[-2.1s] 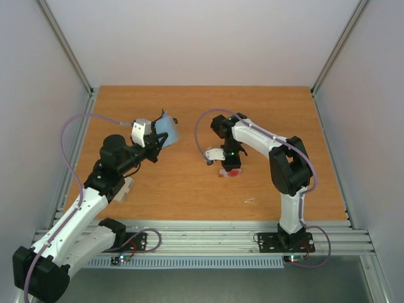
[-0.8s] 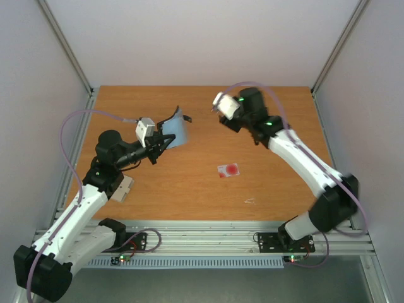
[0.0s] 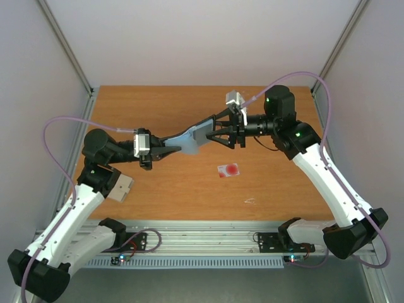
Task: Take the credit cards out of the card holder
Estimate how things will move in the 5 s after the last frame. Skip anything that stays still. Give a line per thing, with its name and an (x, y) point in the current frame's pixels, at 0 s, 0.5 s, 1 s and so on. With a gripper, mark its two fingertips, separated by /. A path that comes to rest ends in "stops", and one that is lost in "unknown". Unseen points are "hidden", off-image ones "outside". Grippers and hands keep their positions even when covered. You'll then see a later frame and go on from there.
card holder with blue sleeves: (189, 136) (186, 127) stops
black VIP card: (203, 134) (201, 126) (195, 129) (194, 129) (195, 128) (196, 128) (195, 129) (196, 130) (197, 128) (196, 127) (194, 130)
robot's left gripper: (180, 145)/(180, 147) (174, 126)/(180, 140) (173, 127)/(180, 137) (178, 133)/(179, 134) (178, 135)/(178, 135) (178, 136)/(179, 136) (179, 136)/(180, 137) stops
robot's right gripper: (208, 139)/(207, 122) (205, 133)/(205, 132) (202, 132)/(202, 132) (201, 137)/(202, 130) (205, 131)/(206, 125) (207, 131)/(208, 125) (199, 132)/(199, 128) (200, 136)/(201, 126) (208, 128)/(209, 122) (206, 127)/(207, 120) (207, 126)/(210, 118)

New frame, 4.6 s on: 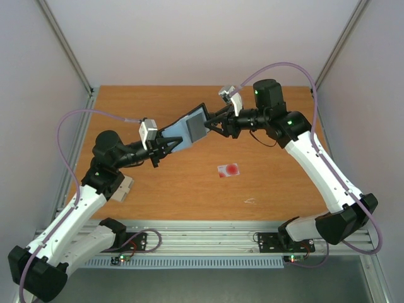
card holder with blue sleeves: (184, 129) (185, 129) (186, 129) (185, 129) (188, 128) (188, 126) (175, 117) (186, 120) (187, 123) (184, 127) (165, 121)
black VIP card: (196, 127) (193, 131) (190, 134) (183, 136) (185, 133) (184, 131) (175, 121) (184, 127) (189, 128) (198, 127) (209, 145)
teal card: hidden hidden (200, 127) (195, 129) (199, 127) (201, 124) (185, 112) (199, 113) (201, 114) hidden hidden
robot's left gripper: (181, 137)/(181, 138) (181, 138)/(181, 138) (181, 137)/(181, 138) (180, 135)/(181, 139) (178, 132)/(184, 146) (179, 136)/(180, 137) (171, 129)/(172, 129) (179, 134)/(179, 135) (179, 134)/(180, 137) (178, 135)/(179, 135) (167, 125)/(168, 125)
robot's right gripper: (205, 127)/(207, 119) (206, 129)/(208, 119) (194, 142)/(196, 126) (188, 136)/(189, 134) (196, 132)/(196, 131) (202, 135)/(204, 123) (198, 135)/(199, 127) (192, 126)/(192, 121) (194, 125)/(194, 125) (204, 124)/(204, 124) (217, 125)/(217, 125)

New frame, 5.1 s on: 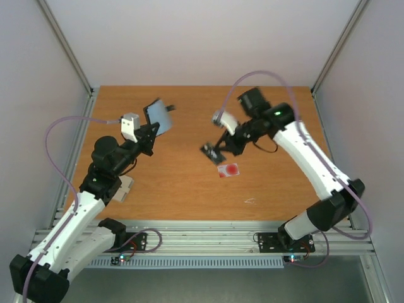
card holder with blue sleeves: (158, 117) (155, 120) (153, 121) (163, 120) (180, 120) (181, 123) (172, 122) (181, 117) (187, 106) (174, 118) (169, 118)
black VIP card: (213, 153) (231, 195) stops
teal card: hidden hidden hidden hidden hidden (196, 121) (189, 121) (196, 117) (200, 107) (185, 119) (181, 120)
robot's left gripper: (157, 123)/(158, 124) (153, 126)/(154, 126) (152, 126)/(153, 126) (157, 127)/(158, 128) (171, 132)/(172, 133) (172, 135)/(172, 137) (161, 116)/(170, 127) (162, 119)/(171, 128) (151, 114)/(160, 118) (171, 125)/(174, 128) (172, 126)/(174, 128)
robot's right gripper: (214, 150)/(214, 150) (227, 192)/(227, 192) (225, 191)/(225, 191) (219, 168)/(218, 155) (204, 124)/(211, 101) (198, 126)/(198, 117) (196, 127)/(196, 127) (200, 130)/(200, 130) (210, 115)/(210, 115) (191, 127)/(191, 127) (187, 132)/(187, 132)

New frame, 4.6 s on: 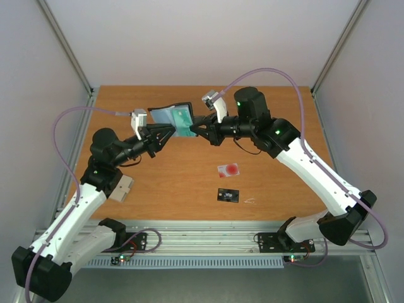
card holder with blue sleeves: (172, 120) (168, 117) (163, 114) (160, 108) (161, 110) (163, 111) (170, 114) (175, 120) (176, 126) (169, 123) (160, 121)
teal card: (183, 122) (181, 119) (178, 115) (175, 110) (176, 114) (178, 114) (184, 115) (189, 120) (190, 124) (181, 121) (173, 118)
robot's left gripper: (172, 126)/(174, 128) (172, 125)/(174, 128) (168, 117)/(170, 120) (165, 112)/(169, 117) (167, 114)/(168, 116) (167, 117)/(167, 117) (163, 116)/(170, 128) (154, 114)/(167, 126) (170, 131)/(170, 133) (161, 122)/(161, 123) (162, 123)/(162, 124)
robot's right gripper: (190, 130)/(190, 130) (186, 131)/(186, 131) (185, 123)/(185, 123) (182, 117)/(182, 117) (182, 125)/(182, 125) (185, 122)/(185, 122) (192, 123)/(192, 123) (199, 128)/(199, 128) (202, 133)/(202, 133) (209, 116)/(215, 110) (173, 122)/(174, 119)

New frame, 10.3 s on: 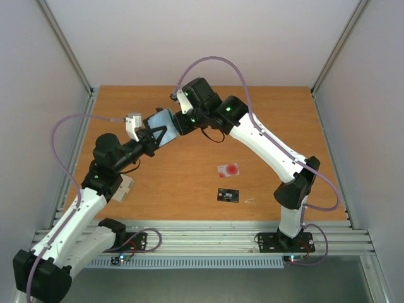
card holder with blue sleeves: (161, 128) (162, 127) (162, 127) (163, 127) (160, 132) (159, 133) (156, 133) (156, 133) (159, 131) (170, 126) (177, 122)
teal card: (175, 121) (175, 121) (175, 120) (174, 117) (246, 114) (279, 138) (271, 157) (268, 164) stops
robot's left gripper: (164, 127)/(165, 127) (165, 127)/(165, 127) (165, 127)/(166, 127) (163, 130)/(164, 130) (160, 133)/(161, 133) (160, 135)/(160, 135) (157, 136)/(158, 136) (157, 135)/(158, 136) (158, 136)/(158, 136) (169, 130)/(169, 130) (172, 129)/(172, 130)
robot's right gripper: (173, 124)/(173, 124) (174, 122)/(174, 121) (176, 120)/(176, 120) (176, 117)/(176, 117) (255, 117)/(255, 117) (282, 133)/(282, 133) (270, 157)/(270, 157) (268, 164)/(268, 164) (262, 151)/(276, 159) (245, 102)/(267, 105) (212, 120)/(215, 101)

